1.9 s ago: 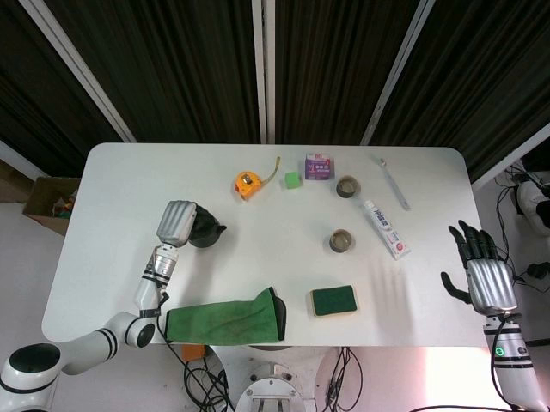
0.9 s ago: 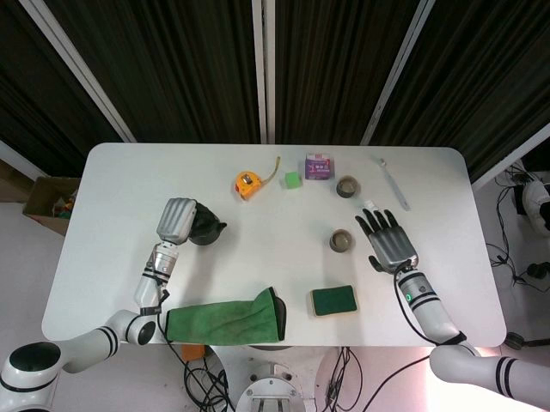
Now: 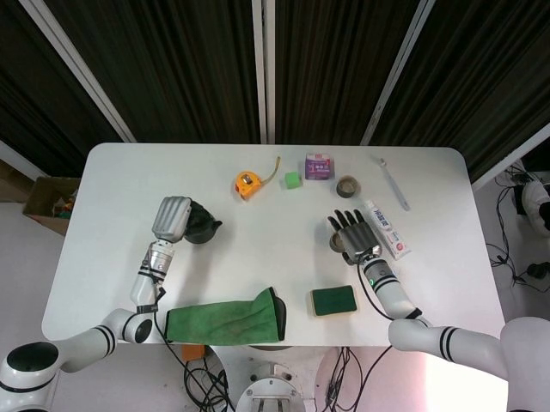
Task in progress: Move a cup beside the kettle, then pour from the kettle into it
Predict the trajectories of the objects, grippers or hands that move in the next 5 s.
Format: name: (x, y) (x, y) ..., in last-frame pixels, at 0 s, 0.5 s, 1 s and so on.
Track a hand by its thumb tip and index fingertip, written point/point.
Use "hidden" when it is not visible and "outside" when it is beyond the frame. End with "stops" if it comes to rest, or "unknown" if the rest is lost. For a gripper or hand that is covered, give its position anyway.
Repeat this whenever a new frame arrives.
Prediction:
black kettle: (198, 226) (196, 227) (194, 225) (191, 223) (185, 220) (177, 218) (168, 216) (164, 215) (164, 215) (171, 217) (190, 220)
small brown cup: (340, 241) (340, 241) (333, 238) (308, 233) (287, 231) (276, 232) (267, 234) (264, 235) stops
left robot hand: (200, 224)/(205, 216) (198, 225)/(203, 217) (197, 222)/(201, 215) (193, 220)/(197, 213) (186, 217)/(191, 209) (177, 214)/(182, 207) (168, 212)/(173, 205) (164, 211)/(168, 204) (164, 211)/(168, 204) (171, 213)/(176, 206) (192, 217)/(196, 209)
right robot hand: (343, 253)/(328, 218) (342, 251)/(333, 225) (336, 248)/(327, 222) (312, 243)/(303, 218) (291, 241)/(280, 216) (281, 242)/(269, 217) (272, 243)/(260, 219) (269, 244)/(257, 220) (274, 242)/(257, 210) (322, 225)/(310, 183) (396, 229)/(399, 181)

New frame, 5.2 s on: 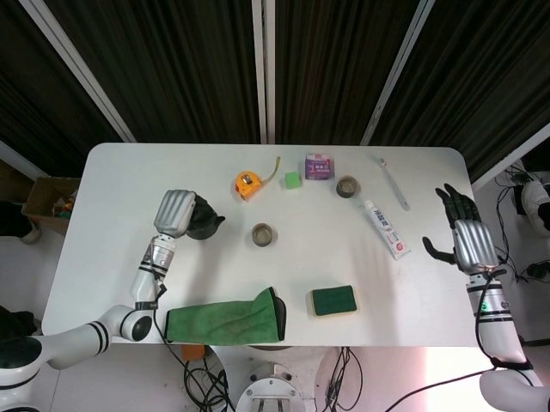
black kettle: (200, 221) (214, 221) (221, 221) (231, 221) stops
left robot hand: (203, 218)/(207, 211) (217, 221)/(222, 214) (224, 222)/(229, 215) (235, 222)/(240, 216) (238, 223)/(244, 217) (240, 224)/(245, 218) (241, 225)/(246, 219) stops
right robot hand: (425, 238)/(436, 189) (432, 252)/(446, 203) (436, 251)/(450, 203) (439, 250)/(454, 202) (441, 249)/(457, 202) (442, 250)/(457, 203) (439, 250)/(453, 203) stops

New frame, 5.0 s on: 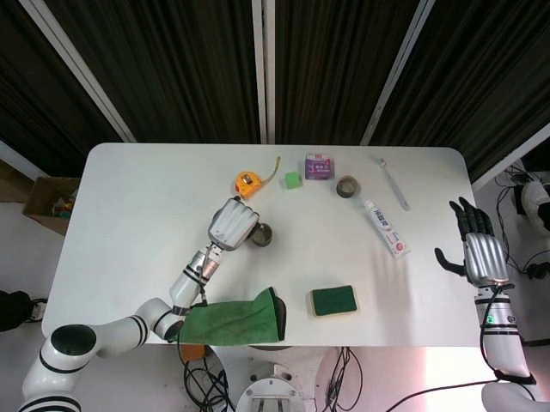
black kettle: (234, 223) (232, 223) (231, 223) (231, 223) (230, 223) (230, 223) (230, 223) (230, 223) (232, 223) (233, 221) (211, 221)
left robot hand: (242, 229)/(247, 223) (241, 229)/(247, 223) (241, 229)/(247, 223) (241, 229)/(247, 223) (240, 229)/(246, 223) (240, 229)/(246, 223) (240, 229)/(246, 223) (240, 229)/(246, 223) (241, 229)/(247, 223) (238, 223)/(243, 216) (212, 219)/(217, 211)

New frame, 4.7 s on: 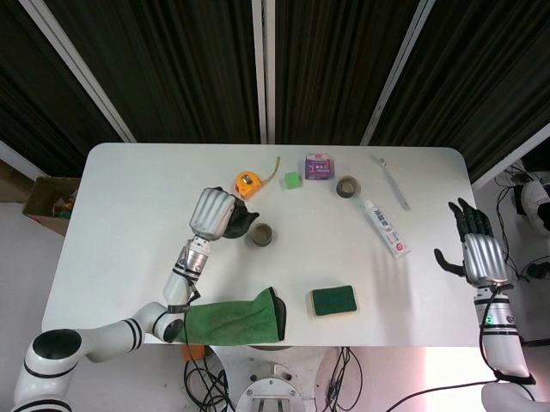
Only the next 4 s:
black kettle: (232, 219) (192, 223) (176, 229) (175, 233) stops
left robot hand: (235, 218)/(240, 210) (192, 220)/(198, 212) (177, 227)/(182, 219) (178, 230)/(182, 222) (177, 232)/(182, 224) (177, 233)/(181, 225) (176, 232)/(180, 219) (171, 235)/(179, 204) (163, 238)/(156, 191)
right robot hand: (437, 250)/(449, 203) (440, 244)/(455, 196) (443, 244)/(459, 196) (443, 245)/(459, 197) (442, 245)/(458, 197) (442, 246)/(457, 198) (442, 246)/(457, 198) (441, 245)/(457, 197) (450, 251)/(467, 203)

